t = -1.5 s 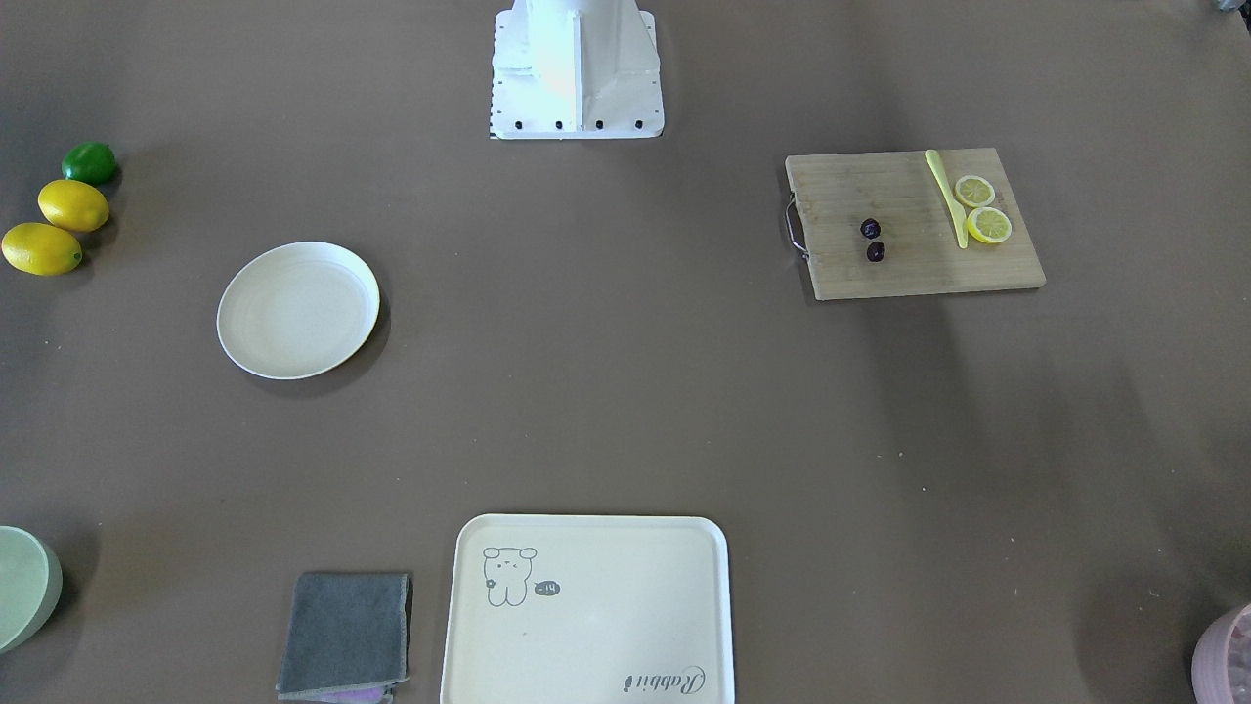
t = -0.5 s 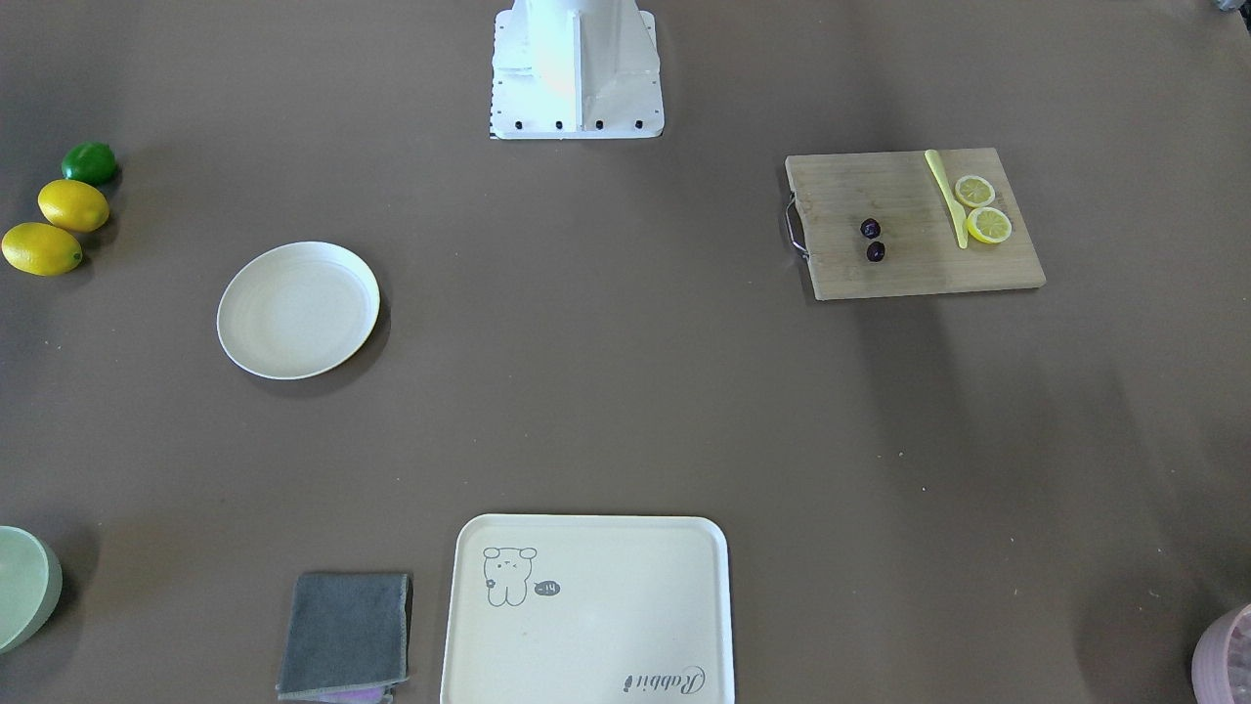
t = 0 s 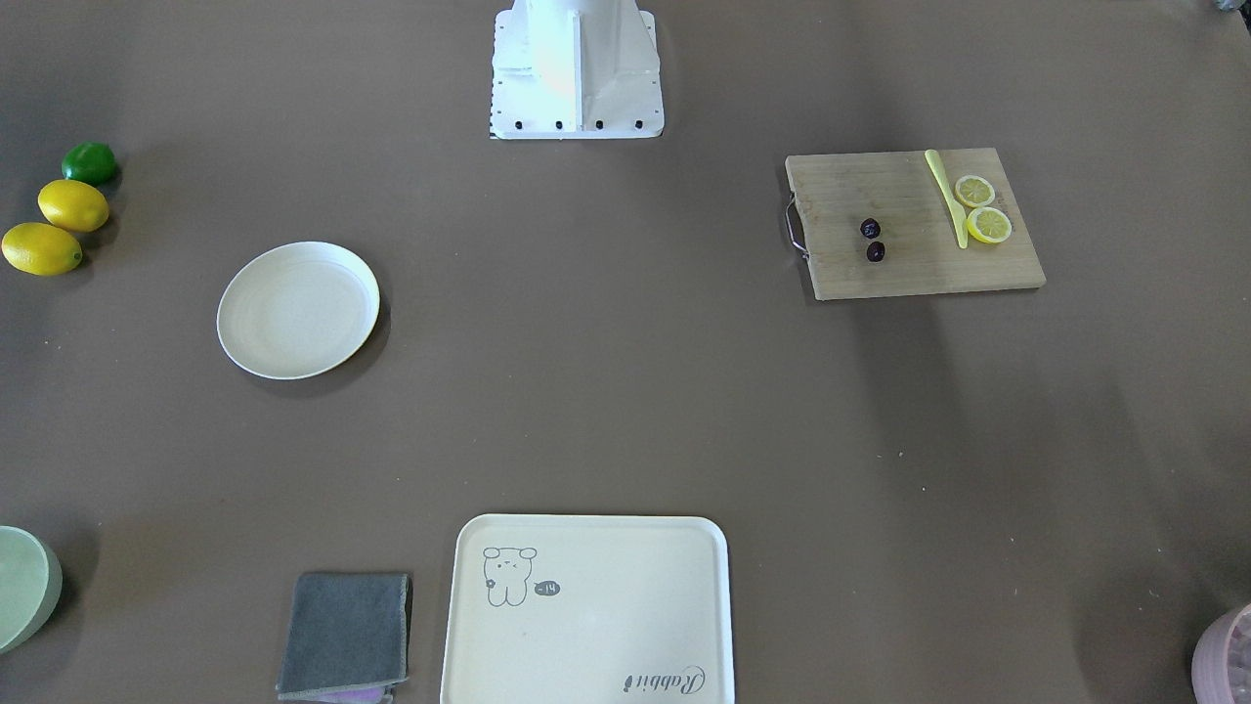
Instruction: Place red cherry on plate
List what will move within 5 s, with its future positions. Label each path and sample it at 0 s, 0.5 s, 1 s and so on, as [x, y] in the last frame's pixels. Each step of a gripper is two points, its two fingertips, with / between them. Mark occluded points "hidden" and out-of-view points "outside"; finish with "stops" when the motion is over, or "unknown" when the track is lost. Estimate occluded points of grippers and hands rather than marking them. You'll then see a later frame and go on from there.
robot's left gripper: outside outside outside outside outside outside outside outside outside/[1244, 206] outside/[1241, 212] outside/[1247, 225]
robot's right gripper: outside outside outside outside outside outside outside outside outside [80, 299]/[13, 327] [167, 327]/[100, 351]

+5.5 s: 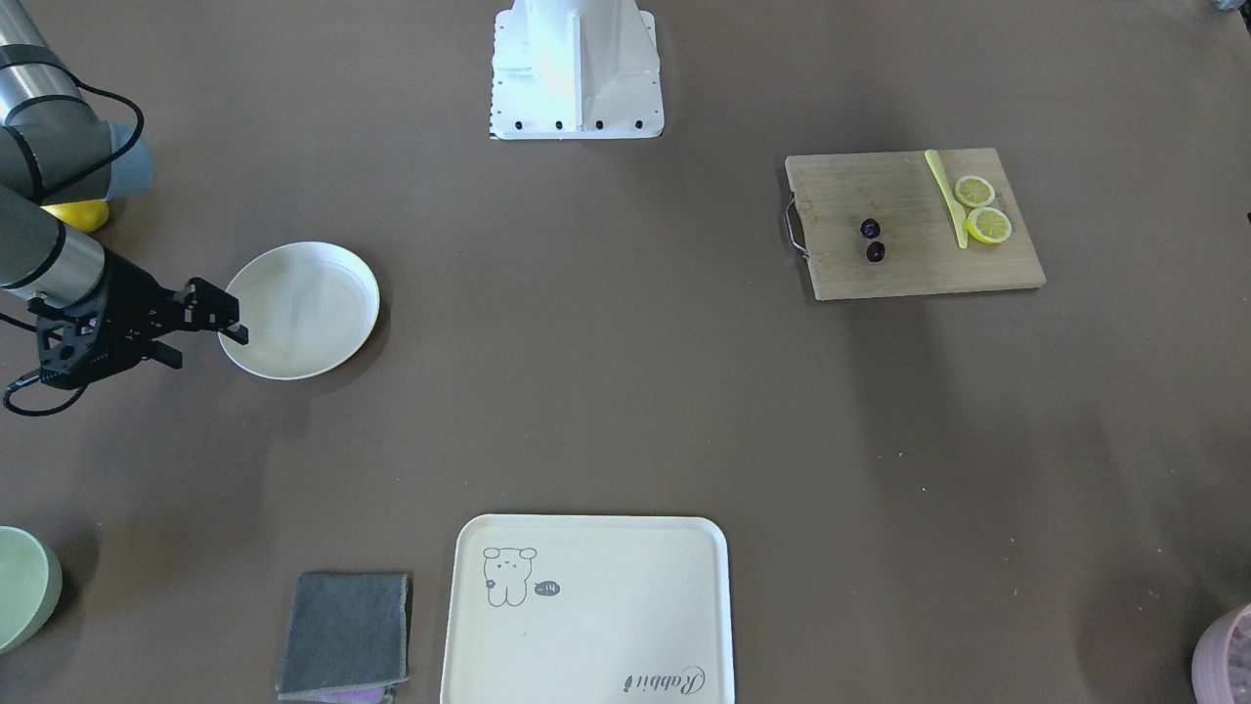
round white plate: [297, 311] [302, 310] [336, 309] [421, 308] [506, 307] [564, 307] [584, 303] [604, 299] stops
pair of dark red cherries: [872, 241] [872, 241] [872, 241] [872, 241] [872, 241] [872, 241] [872, 241] [872, 241] [870, 240] [837, 239] [805, 238]
robot's left gripper: outside/[1243, 234] outside/[1242, 235] outside/[1242, 236] outside/[1245, 241] [1235, 237]/[1169, 229] [1042, 237]/[987, 235] [955, 236]/[907, 230] [901, 255]/[860, 246] [880, 257]/[847, 249] [870, 256]/[855, 253] [849, 249]/[842, 247]
robot's right gripper: [247, 339]/[185, 362] [263, 337]/[215, 355] [250, 344]/[244, 346] [287, 346]/[284, 348] [424, 329]/[421, 330] [513, 307]/[510, 308] [536, 301]/[533, 301] [547, 298]/[517, 305] [527, 291]/[468, 305] [479, 282]/[420, 296] [372, 272]/[313, 288]

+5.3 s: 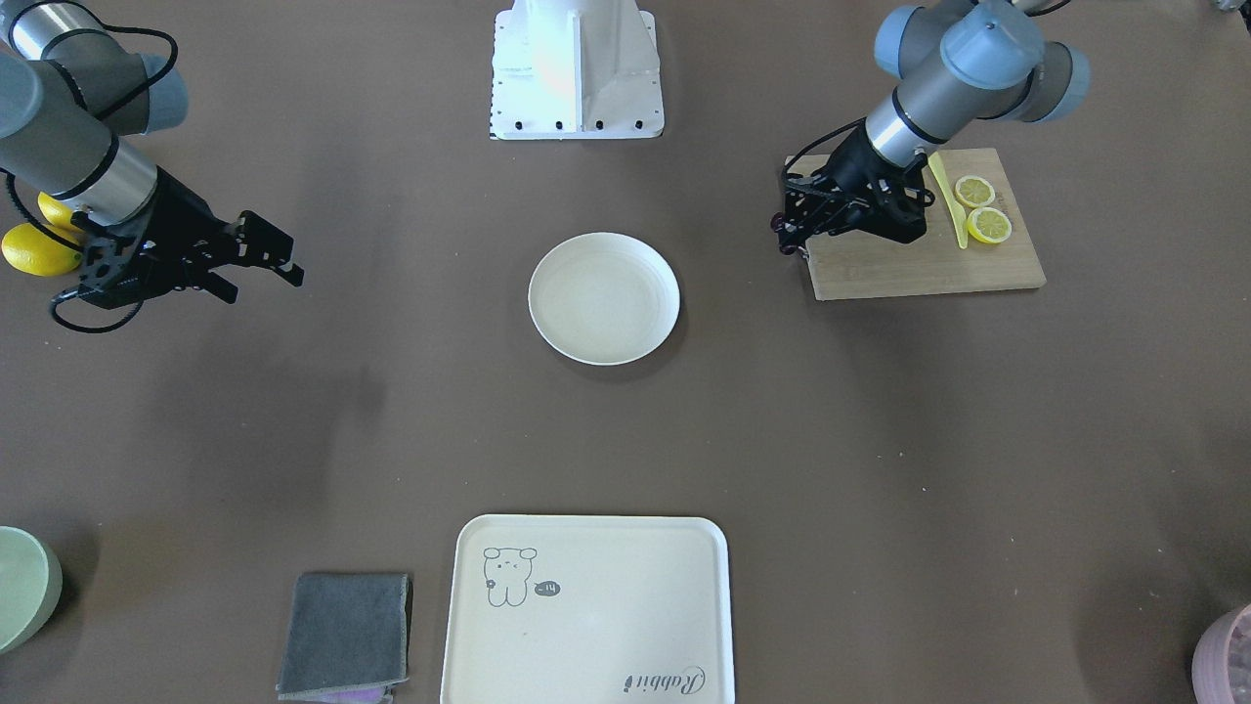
pair of dark red cherries: [784, 237] [661, 255] [609, 271] [596, 284] [592, 295] stops
robot's left gripper: [781, 249]/[773, 247] [660, 269]/[652, 267] [601, 283]/[592, 282] [611, 292]/[586, 288] [753, 312]/[687, 303] [1056, 331]/[982, 311] outside/[1227, 271] outside outside outside outside
robot's right gripper: [300, 281]/[239, 298] [215, 281]/[151, 299] [181, 280]/[115, 298] [170, 281]/[104, 299] [103, 294]/[31, 313] outside outside outside outside outside outside

